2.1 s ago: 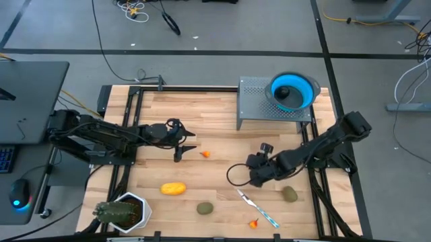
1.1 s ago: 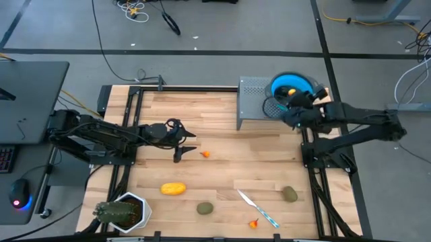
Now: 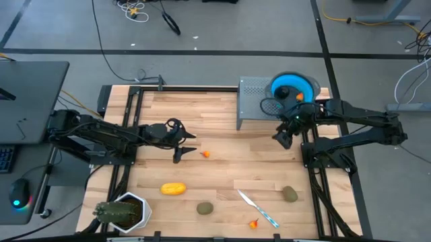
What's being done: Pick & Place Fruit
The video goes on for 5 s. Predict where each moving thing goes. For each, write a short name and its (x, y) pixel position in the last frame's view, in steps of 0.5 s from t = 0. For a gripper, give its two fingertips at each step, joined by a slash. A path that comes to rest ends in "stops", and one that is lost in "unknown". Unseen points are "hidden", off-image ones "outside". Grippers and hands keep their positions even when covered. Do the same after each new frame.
brown kiwi: (290, 194) (290, 194) (290, 194) (290, 194) (290, 194) hidden hidden hidden hidden (278, 103) (284, 94)
robot's right gripper: (272, 138)/(276, 130) (275, 164)/(279, 156) (282, 183)/(288, 175) (285, 192)/(293, 183) (285, 196)/(295, 188) (284, 198)/(294, 189) (284, 198)/(293, 191) (287, 199)/(294, 192) (275, 160)/(283, 153) (272, 112)/(282, 107) (285, 93)/(296, 89)

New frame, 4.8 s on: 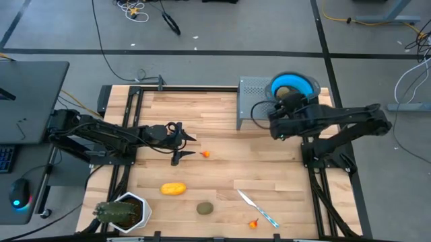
brown kiwi: (284, 94) hidden hidden (292, 100) stops
small orange fruit: (205, 154) (205, 154) (205, 154) (205, 154) (205, 154) (205, 154) (205, 154) (205, 154) (208, 149) (210, 144) (212, 138)
robot's left gripper: (196, 141)/(196, 152) (196, 141)/(195, 153) (196, 141)/(195, 153) (196, 141)/(195, 153) (197, 141)/(196, 152) (196, 138)/(195, 149) (191, 132)/(191, 143) stops
robot's right gripper: (279, 96)/(290, 92) (289, 91)/(301, 89) (286, 91)/(302, 87) (242, 125)/(250, 115) (222, 151)/(227, 138) (215, 153)/(220, 140) (207, 154)/(212, 141) (202, 156)/(207, 144) (202, 158)/(206, 146) (203, 155)/(206, 148) (210, 141)/(213, 135)

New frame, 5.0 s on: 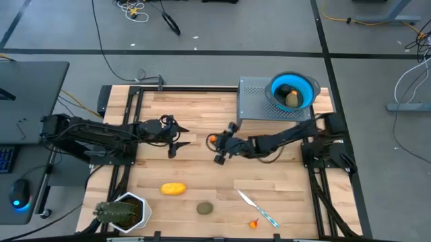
small orange fruit: (212, 138) (257, 107) (288, 87) hidden hidden (300, 98) stops
robot's left gripper: (190, 131)/(191, 142) (190, 132)/(191, 143) (190, 132)/(191, 143) (189, 131)/(191, 142) (189, 131)/(191, 142) (189, 129)/(191, 140) (185, 129)/(188, 139) (167, 127)/(174, 135) (161, 128)/(169, 135) stops
robot's right gripper: (210, 141)/(213, 135) (255, 105)/(261, 100) (285, 88)/(292, 84) (293, 88)/(300, 85) (289, 90)/(300, 85) (247, 125)/(251, 115) (240, 149)/(241, 138) (233, 147)/(235, 135) (229, 152)/(230, 141) stops

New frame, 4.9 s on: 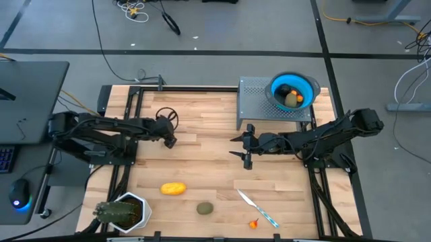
small orange fruit: hidden hidden hidden hidden hidden (204, 136) (204, 135) (205, 133) (208, 136) (214, 141) (217, 143)
robot's left gripper: (161, 129)/(172, 136) (161, 131)/(171, 139) (164, 132)/(171, 137) (169, 136)/(173, 139) (200, 137)/(201, 142) (206, 134)/(207, 139) (206, 133)/(208, 137) (207, 133)/(208, 137) (208, 135)/(208, 139) (219, 142)/(220, 146) (218, 143)/(219, 147)
robot's right gripper: (229, 152)/(230, 141) (229, 148)/(230, 136) (229, 141)/(231, 130) (229, 142)/(231, 131) (228, 145)/(229, 134) (221, 147)/(223, 135) (213, 153)/(214, 141) (207, 150)/(210, 135) (207, 149)/(209, 134) (209, 153)/(209, 139) (210, 150)/(211, 138)

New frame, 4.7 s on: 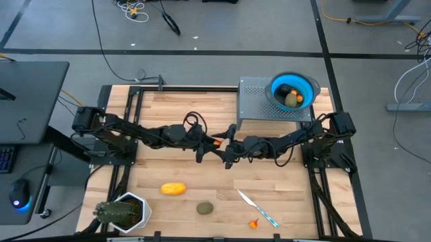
small orange fruit: (217, 143) (217, 143) (217, 143) (217, 142) (219, 140) (220, 137) (236, 125) (262, 106) (288, 87) (285, 91) (282, 95)
robot's left gripper: (219, 142)/(220, 146) (218, 143)/(219, 147) (219, 143)/(219, 148) (219, 142)/(219, 146) (218, 142)/(219, 148) (215, 136)/(216, 144) (205, 127)/(207, 136) (203, 134)/(205, 144) (202, 141)/(203, 152) (199, 146)/(200, 157) (195, 153)/(194, 164)
robot's right gripper: (210, 150)/(211, 136) (210, 150)/(211, 139) (212, 149)/(212, 141) (212, 147)/(213, 140) (213, 147)/(213, 140) (215, 142)/(216, 135) (217, 131)/(220, 125) (247, 97)/(252, 92) (283, 87)/(289, 84) (289, 86)/(301, 82) (258, 115)/(261, 104)

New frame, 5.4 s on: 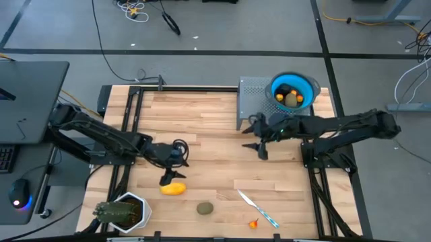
yellow mango: (173, 189) (174, 191) (174, 193) (174, 194) (174, 193) (186, 174) (202, 156) (215, 151) (222, 154) (225, 156) (227, 159)
robot's left gripper: (189, 167)/(186, 177) (179, 174)/(177, 186) (175, 185)/(173, 196) (174, 189)/(172, 200) (175, 187)/(172, 197) (182, 171)/(180, 181) (205, 143)/(205, 153) (213, 144)/(212, 154) (222, 146)/(219, 157) (228, 152)/(225, 163) (228, 154)/(224, 164)
robot's right gripper: (242, 146)/(242, 133) (236, 156)/(236, 143) (233, 161)/(233, 148) (233, 163)/(233, 150) (233, 162)/(232, 149) (232, 162)/(232, 149) (228, 153)/(230, 140) (225, 159)/(225, 145) (223, 166)/(221, 150) stops

